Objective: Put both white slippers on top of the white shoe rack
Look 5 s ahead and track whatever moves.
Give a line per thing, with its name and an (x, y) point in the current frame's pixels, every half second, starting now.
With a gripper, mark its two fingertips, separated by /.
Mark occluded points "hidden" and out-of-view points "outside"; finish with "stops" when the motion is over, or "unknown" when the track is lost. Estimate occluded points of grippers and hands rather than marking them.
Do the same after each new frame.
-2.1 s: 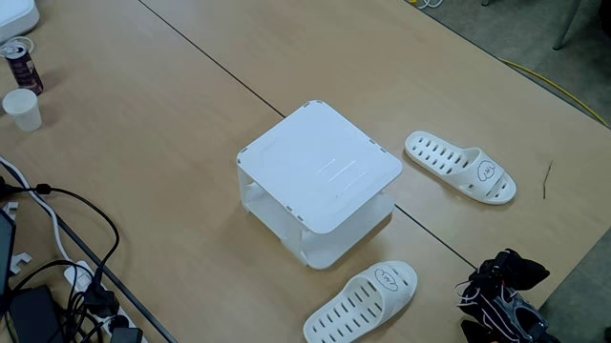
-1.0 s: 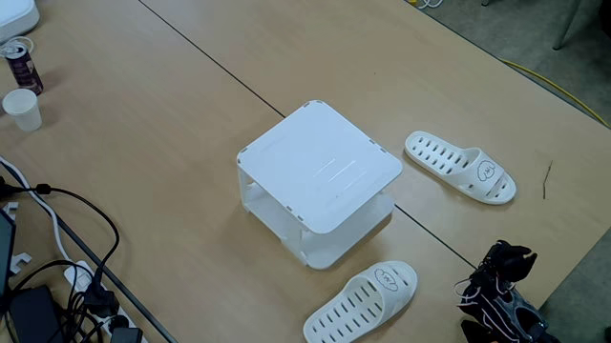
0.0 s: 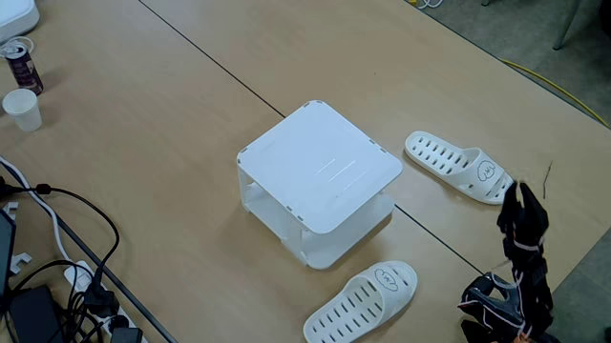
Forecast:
white slipper with dog drawing: (361, 304) (361, 304) (361, 304) (361, 304) (361, 304) (358, 319) (364, 341) (364, 341) (367, 341) (368, 341) hidden
gripper: (517, 178)/(516, 178) (471, 115)/(466, 118) (438, 174)/(438, 174) (393, 219)/(393, 219) (383, 255)/(383, 255) (369, 283)/(369, 283) (364, 311)/(364, 311) (381, 284)/(381, 284) (377, 309)/(378, 309) (377, 337)/(377, 337) (373, 318)/(374, 319)

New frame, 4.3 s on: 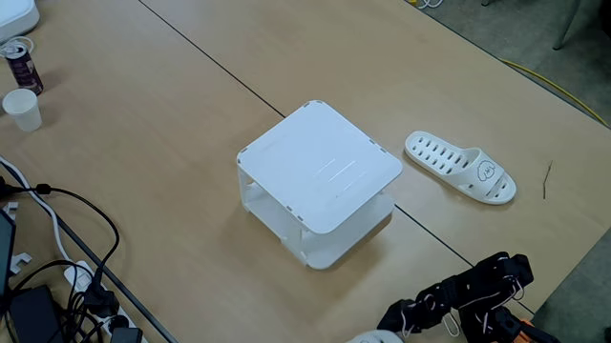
white slipper with dog drawing: (368, 341) hidden hidden hidden hidden hidden (355, 341) (339, 293) (318, 232) (297, 171) (303, 169)
gripper: (378, 329)/(378, 329) (370, 313)/(370, 313) (374, 328)/(381, 334) outside outside outside outside (337, 324)/(337, 325) (333, 216)/(332, 217) (337, 171)/(337, 172) (339, 168)/(339, 169)

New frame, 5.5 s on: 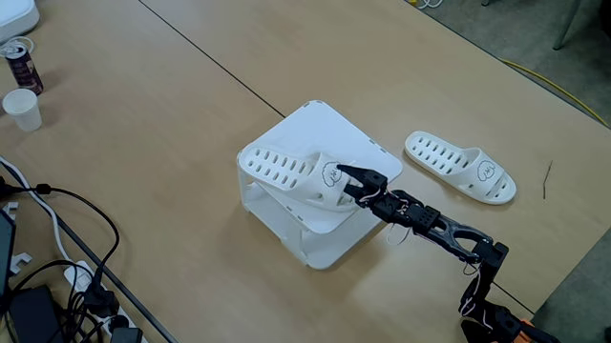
gripper: (337, 167)/(334, 177) (333, 170)/(329, 183) (317, 191)/(314, 205) (320, 187)/(317, 200) (328, 181)/(325, 194) (329, 180)/(326, 193) (334, 174)/(330, 187) (335, 185)/(332, 199) (358, 171)/(353, 183) (496, 157)/(488, 168) (523, 177)/(514, 188)

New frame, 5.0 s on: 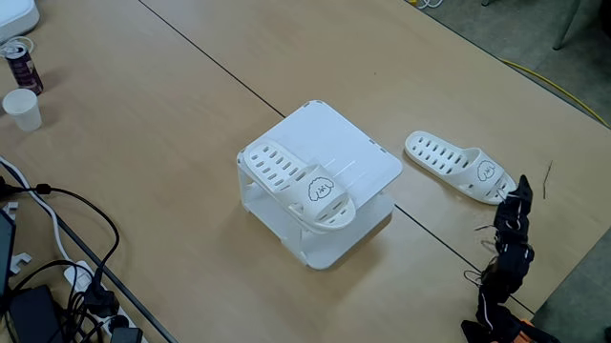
white slipper with dog drawing: (461, 169) (461, 169) (445, 163) (441, 164) (438, 165) (437, 164) (437, 162) (441, 137) (418, 106) (349, 115) (352, 133)
gripper: (523, 177)/(514, 188) (516, 170)/(507, 180) (474, 163)/(467, 174) (439, 175)/(433, 187) (443, 178)/(437, 190) (450, 167)/(443, 178) (441, 168)/(437, 177) (451, 146)/(450, 147) (422, 108)/(422, 109) (370, 130)/(370, 131) (372, 144)/(372, 146)

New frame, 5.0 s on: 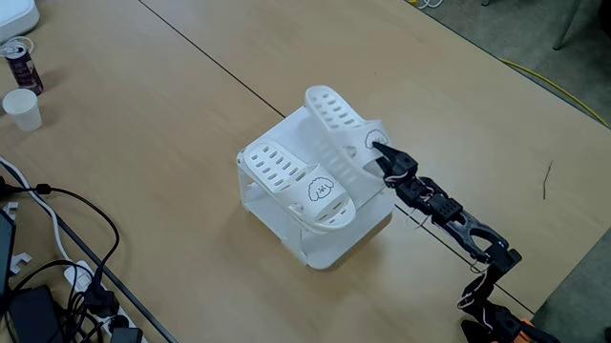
white slipper with dog drawing: (352, 133) (335, 151) (337, 153) (346, 148) (346, 148) (339, 149) (333, 151) (333, 153) (333, 155) (336, 157) (338, 159)
gripper: (372, 144)/(372, 146) (358, 157)/(358, 158) (359, 160)/(359, 161) (366, 154)/(365, 155) (365, 154)/(365, 155) (358, 160)/(357, 161) (354, 158)/(353, 159) (353, 157)/(349, 170) (357, 152)/(351, 167) (373, 160)/(366, 175) (377, 162)/(369, 176)

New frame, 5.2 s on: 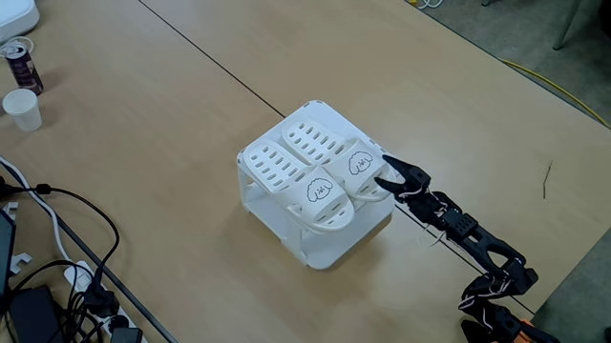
gripper: (382, 156)/(374, 170) (366, 143)/(359, 158) (364, 142)/(357, 157) (363, 148)/(358, 164) (365, 149)/(360, 165) (375, 149)/(370, 165) (384, 163)/(379, 179) (397, 168)/(391, 183) (406, 182)/(404, 187) (402, 193)/(402, 193) (394, 191)/(394, 191)

